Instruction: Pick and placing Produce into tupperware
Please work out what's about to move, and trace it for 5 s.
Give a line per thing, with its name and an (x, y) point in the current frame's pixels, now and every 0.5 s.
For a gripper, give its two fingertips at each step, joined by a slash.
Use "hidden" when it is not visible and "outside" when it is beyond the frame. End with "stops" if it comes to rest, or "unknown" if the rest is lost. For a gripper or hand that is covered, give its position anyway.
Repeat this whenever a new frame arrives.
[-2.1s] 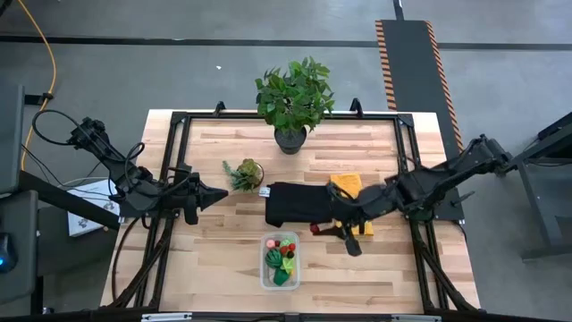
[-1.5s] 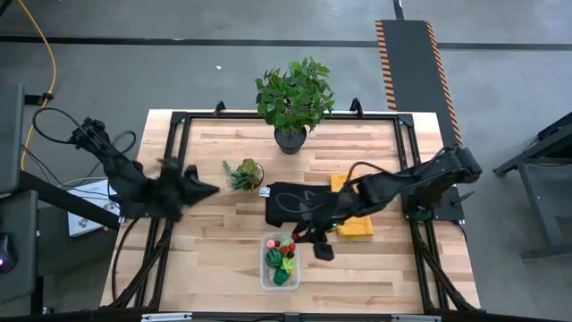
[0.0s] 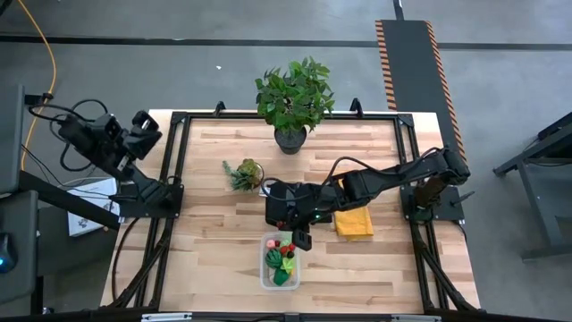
small red toy produce: (281, 224) (281, 224) (281, 224) (281, 224) (281, 224) (281, 224) (281, 224) (282, 224) (282, 225) (284, 234) (284, 246)
robot's left gripper: (163, 137)/(163, 137) (132, 160)/(132, 160) (147, 192)/(147, 192) (160, 197)/(160, 197) (182, 203)/(182, 203) (193, 193)/(193, 193) (205, 186)/(205, 186) (217, 191)/(217, 191) (224, 187)/(224, 187) (226, 180)/(226, 180) (229, 181)/(229, 181)
robot's right gripper: (280, 229)/(280, 223) (280, 230)/(281, 223) (280, 230)/(281, 224) (280, 229)/(281, 223) (280, 229)/(281, 222) (280, 229)/(281, 223) (280, 229)/(281, 223) (281, 229)/(282, 223) (282, 230)/(283, 223) (285, 242)/(286, 236) (288, 257)/(288, 251)

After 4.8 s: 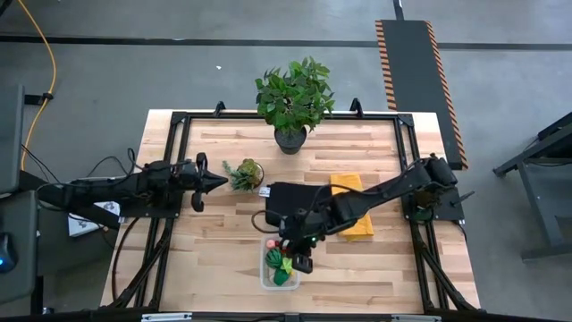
robot's right gripper: (288, 255)/(288, 248) (286, 258)/(287, 253) (284, 258)/(284, 253) (282, 256)/(283, 251) (282, 259)/(282, 250) (281, 241)/(282, 229) (286, 215)/(285, 203) (307, 210)/(307, 199) (340, 190)/(340, 181) (350, 181)/(349, 174) (354, 186)/(353, 178)

